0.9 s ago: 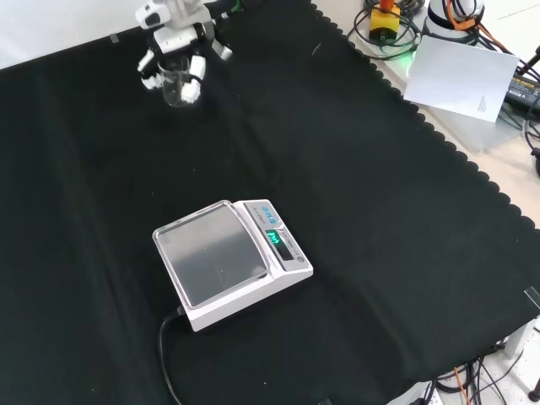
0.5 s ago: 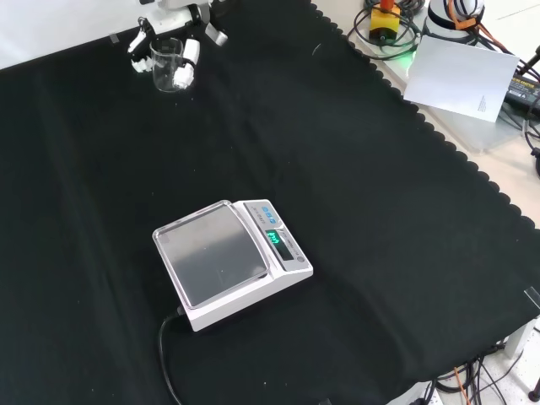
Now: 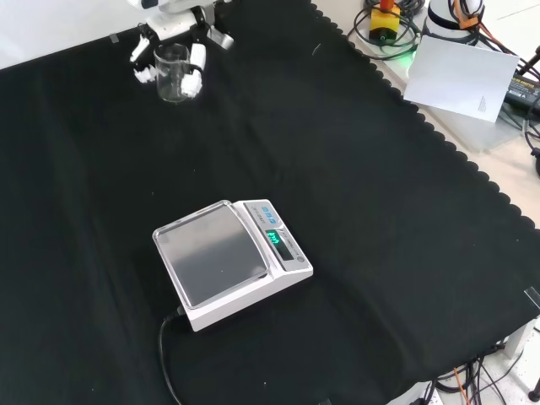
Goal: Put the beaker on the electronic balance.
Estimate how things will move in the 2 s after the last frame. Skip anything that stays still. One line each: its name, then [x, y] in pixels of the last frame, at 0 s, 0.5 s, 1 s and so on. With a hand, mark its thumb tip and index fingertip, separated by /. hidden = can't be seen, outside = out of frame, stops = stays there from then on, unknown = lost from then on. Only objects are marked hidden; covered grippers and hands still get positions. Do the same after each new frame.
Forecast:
clear glass beaker: [173, 73] [196, 125] [200, 167] [205, 209] [208, 243]
white robot hand: [189, 89]/[152, 75] [219, 141]/[175, 130] [225, 182]/[178, 178] [231, 222]/[181, 226] [236, 255]/[183, 265]

